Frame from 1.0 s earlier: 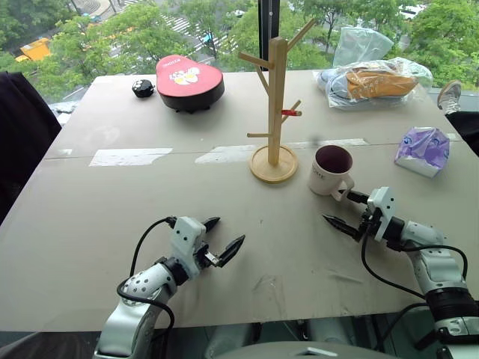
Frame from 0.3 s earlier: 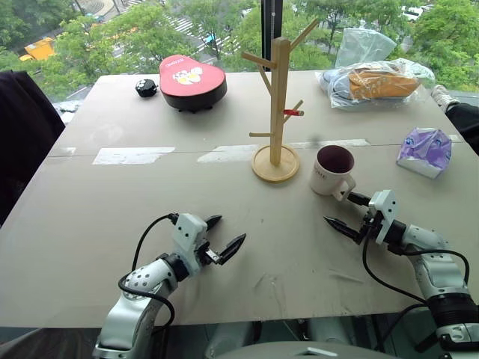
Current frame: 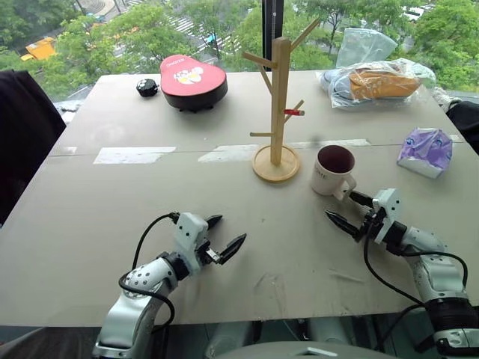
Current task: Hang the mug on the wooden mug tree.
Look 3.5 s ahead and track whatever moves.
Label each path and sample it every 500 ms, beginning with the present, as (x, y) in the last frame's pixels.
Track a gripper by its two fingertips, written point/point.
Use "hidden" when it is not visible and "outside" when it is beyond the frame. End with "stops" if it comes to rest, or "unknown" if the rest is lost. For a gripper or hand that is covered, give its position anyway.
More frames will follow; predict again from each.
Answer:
pale pink mug: (333, 171) (333, 171) (335, 171) (329, 178) (310, 153) (298, 137) (295, 134) (292, 138)
left gripper: (222, 215)/(246, 233) (243, 205)/(262, 230) (250, 203)/(266, 230) (240, 191)/(260, 216) (238, 166)/(261, 190) (243, 157)/(267, 182) (240, 162)/(265, 186) (234, 172)/(259, 195)
right gripper: (325, 211)/(344, 189) (331, 194)/(359, 188) (345, 186)/(354, 185) (344, 177)/(349, 168) (327, 139)/(329, 129) (316, 120)/(318, 111) (319, 133)/(327, 119) (326, 165)/(344, 141)

